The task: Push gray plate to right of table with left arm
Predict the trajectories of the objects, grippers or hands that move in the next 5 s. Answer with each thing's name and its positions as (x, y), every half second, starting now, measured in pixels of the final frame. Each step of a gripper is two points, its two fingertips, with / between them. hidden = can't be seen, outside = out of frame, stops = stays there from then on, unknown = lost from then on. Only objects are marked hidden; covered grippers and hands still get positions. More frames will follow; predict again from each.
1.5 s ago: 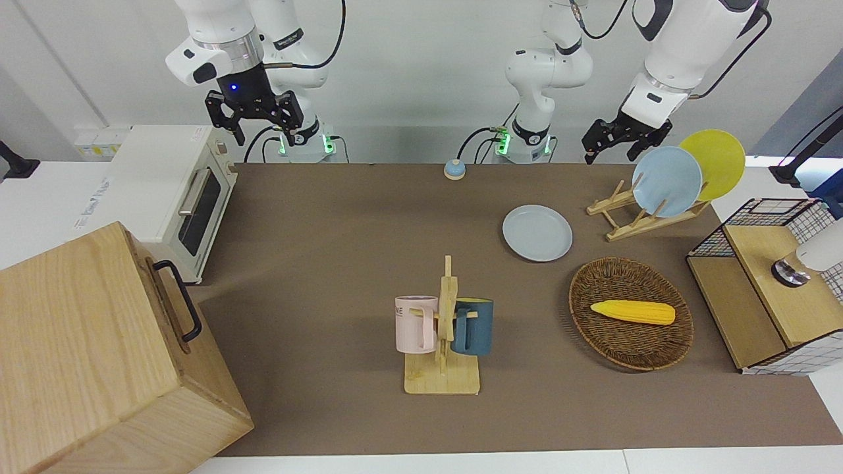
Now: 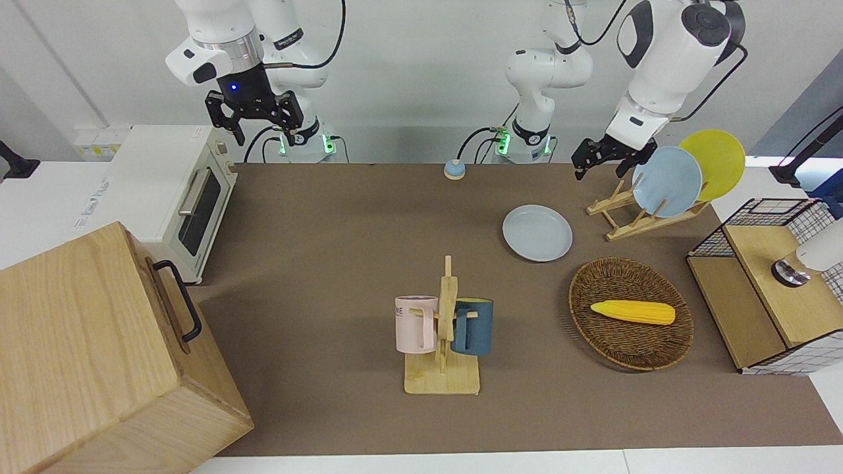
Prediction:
gray plate: (537, 233) (537, 233) (537, 233) (537, 233) (537, 233) (536, 230) (532, 226) (518, 224) (490, 223) (467, 222) (455, 222)
robot's left gripper: (579, 178)/(617, 175) (567, 202)/(601, 200) (563, 209)/(595, 207) (559, 219)/(588, 217) (554, 220)/(581, 218) (559, 219)/(568, 219) (563, 219)/(564, 219) (550, 220)/(551, 220) (517, 217)/(517, 217) (490, 217)/(492, 216) (471, 217)/(472, 217)

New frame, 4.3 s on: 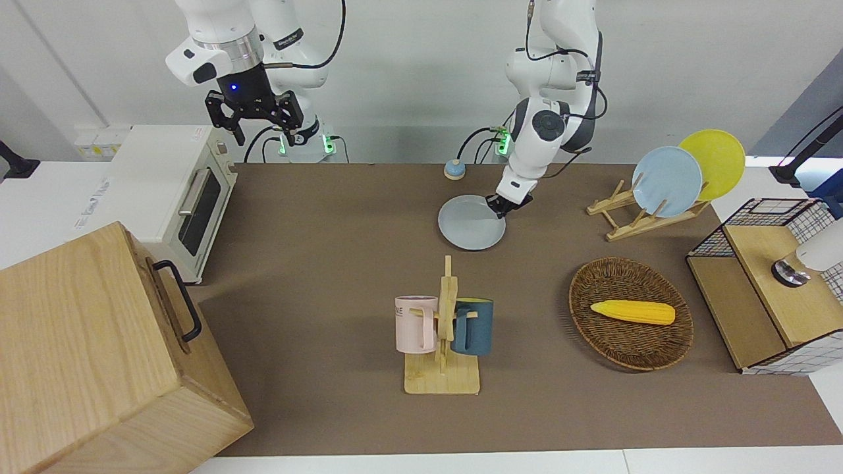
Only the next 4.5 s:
gray plate: (472, 222) (459, 222) (437, 223) (407, 225) (379, 228) (371, 229) stops
robot's left gripper: (500, 216)/(500, 216) (478, 217)/(479, 216) (451, 216)/(452, 216) (416, 216)/(417, 216) (401, 218)/(402, 217) (393, 219)/(409, 215) (409, 220)/(436, 212) (471, 213)/(501, 207) (531, 209)/(564, 206) (566, 184)/(604, 183)

